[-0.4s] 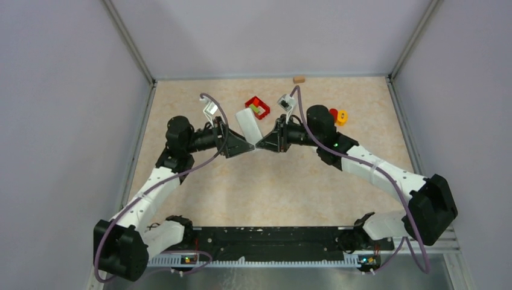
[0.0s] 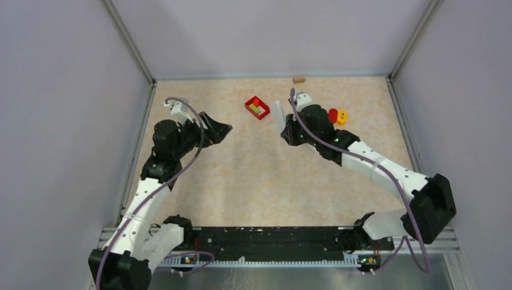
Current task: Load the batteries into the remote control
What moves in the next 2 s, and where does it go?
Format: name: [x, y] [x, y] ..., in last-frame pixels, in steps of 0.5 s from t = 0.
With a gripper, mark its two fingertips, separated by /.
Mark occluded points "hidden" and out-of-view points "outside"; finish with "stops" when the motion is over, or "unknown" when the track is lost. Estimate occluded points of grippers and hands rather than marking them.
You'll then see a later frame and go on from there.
white remote control: [279, 119] hidden hidden [285, 149] [285, 149]
robot's left gripper: [215, 130]/[231, 126] [204, 138]/[223, 132] [202, 139]/[222, 134] [196, 132]/[217, 127] [174, 132]/[198, 127]
robot's right gripper: [284, 134]/[287, 133] [296, 144]/[299, 143] [290, 157]/[296, 152] [276, 153]/[287, 146] [341, 122]/[367, 125]

